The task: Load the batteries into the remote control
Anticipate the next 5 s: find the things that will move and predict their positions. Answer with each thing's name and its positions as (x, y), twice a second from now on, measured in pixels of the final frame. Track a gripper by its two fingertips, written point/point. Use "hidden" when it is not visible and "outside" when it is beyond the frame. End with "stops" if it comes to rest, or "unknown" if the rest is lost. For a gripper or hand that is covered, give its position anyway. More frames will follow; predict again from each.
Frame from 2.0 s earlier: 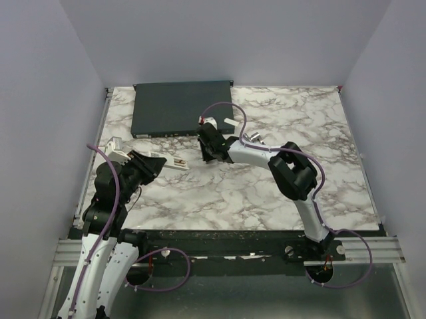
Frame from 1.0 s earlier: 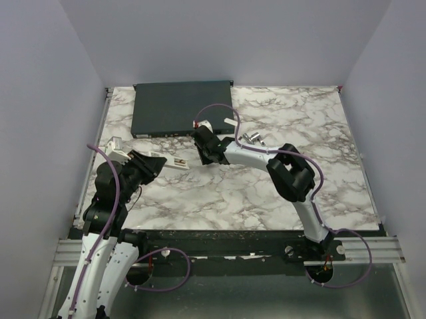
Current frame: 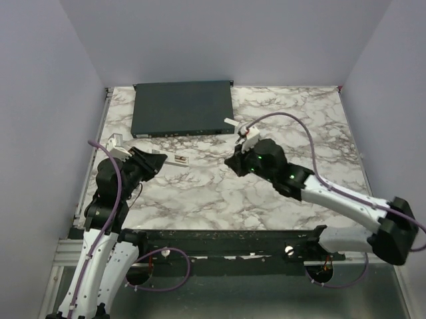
white remote control: (170, 158) (184, 161) (199, 164) (208, 169) (212, 174) (211, 166) stops
small battery: hidden hidden hidden (240, 191) (240, 186) (226, 172) (223, 170) stops
robot's left gripper: (163, 156)/(165, 155) (177, 152)/(178, 151) (193, 155)/(194, 156) (203, 167)/(203, 169) (205, 170)/(205, 173) (206, 161)/(207, 162) stops
robot's right gripper: (227, 160)/(227, 160) (238, 180)/(239, 180) (243, 192)/(243, 191) (242, 190)/(242, 190) (242, 186)/(242, 186) (229, 168)/(229, 168) (225, 169)/(225, 169) (223, 170)/(223, 170) stops

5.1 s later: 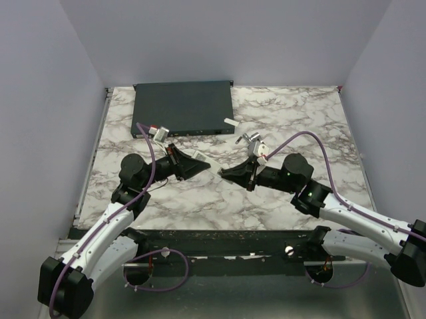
robot's right gripper: (223, 172)/(223, 172) (222, 173)/(222, 172) (222, 173)/(222, 172) (222, 174)/(223, 172) (222, 176)/(223, 172) (222, 178)/(224, 172) (222, 178)/(225, 171) (222, 175)/(224, 169) (223, 174)/(224, 170) (222, 175)/(225, 169) (226, 171)/(229, 163)

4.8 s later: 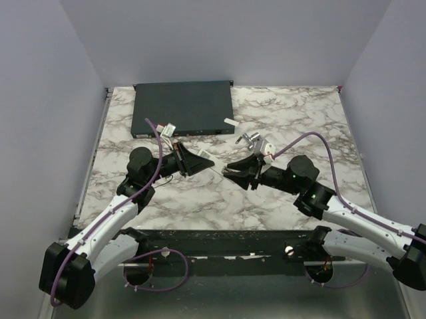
white remote control: (216, 166) (223, 173) (231, 187) (235, 196) (239, 195) stops
small battery: (226, 172) (232, 182) (236, 198) (239, 208) (244, 207) stops
robot's left gripper: (212, 161)/(213, 161) (216, 166)/(217, 167) (227, 180)/(227, 180) (233, 189)/(233, 189) stops
robot's right gripper: (224, 173)/(227, 166) (235, 175)/(240, 162) (249, 197)/(251, 176) (249, 217)/(244, 191) (250, 221)/(244, 195) (249, 220)/(243, 196) (246, 221)/(239, 196) (247, 227)/(238, 199) (246, 224)/(239, 197) (245, 224)/(238, 201) (244, 224)/(237, 203)

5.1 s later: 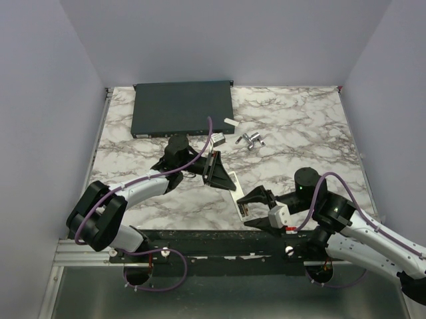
robot's right gripper: (244, 224)/(237, 203) (244, 223)/(238, 205) (244, 222)/(238, 205) (243, 221)/(238, 208) (244, 220)/(239, 206) (244, 219)/(240, 207) (243, 218)/(240, 209) (244, 220)/(240, 210) (247, 227)/(241, 210) (246, 228)/(240, 208) (248, 196)/(251, 182)

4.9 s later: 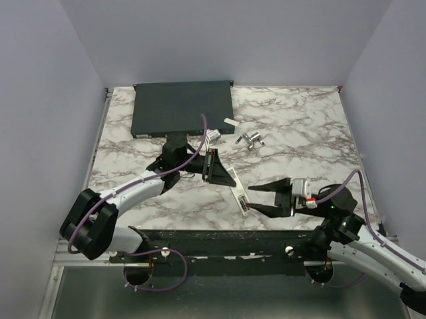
white remote control: (238, 191) (235, 189) (232, 187) (229, 185) (229, 185) (230, 185) (229, 184) (228, 183) (227, 182) (228, 182) (226, 178)
small battery: (244, 203) (241, 200) (239, 198) (236, 195) (236, 195) (236, 195) (234, 195) (232, 194) (231, 194) (232, 193) (232, 190)
robot's left gripper: (236, 183)/(236, 183) (231, 178)/(231, 179) (228, 179)/(229, 180) (227, 179)/(228, 181) (227, 179)/(227, 181) (227, 179)/(227, 181) (227, 179)/(227, 181) (227, 177)/(227, 179) stops
robot's right gripper: (246, 202)/(248, 187) (235, 182)/(246, 167) (235, 195)/(242, 180) (234, 198)/(239, 186) (234, 198)/(238, 187) (233, 196)/(236, 190) (232, 196)/(233, 191) (230, 193)/(232, 189) (227, 191)/(230, 187) (229, 191)/(234, 182) (232, 192)/(240, 176)

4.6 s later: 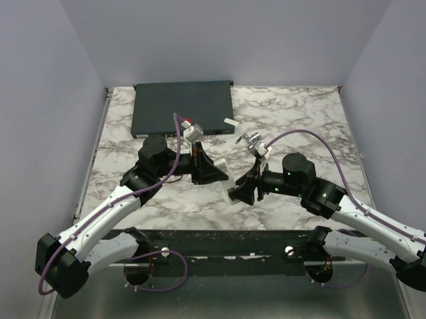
white remote control: (228, 181) (226, 177) (224, 173) (222, 163) (215, 163) (202, 169) (196, 173) stops
small battery: (232, 193) (232, 189) (231, 185) (230, 172) (224, 172) (211, 177) (206, 180) stops
robot's left gripper: (228, 174)/(228, 176) (228, 175)/(229, 177) (219, 165)/(219, 164) (216, 154)/(215, 152) (208, 155)/(208, 153) (192, 166)/(192, 164) stops
robot's right gripper: (230, 192)/(236, 181) (235, 188)/(244, 172) (257, 154)/(273, 149) (262, 153)/(278, 151) (242, 161)/(259, 158) (231, 146)/(240, 146) (230, 142)/(236, 142) (234, 138)/(243, 140) (235, 139)/(243, 140) (237, 139)/(241, 140) (239, 143)/(241, 143)

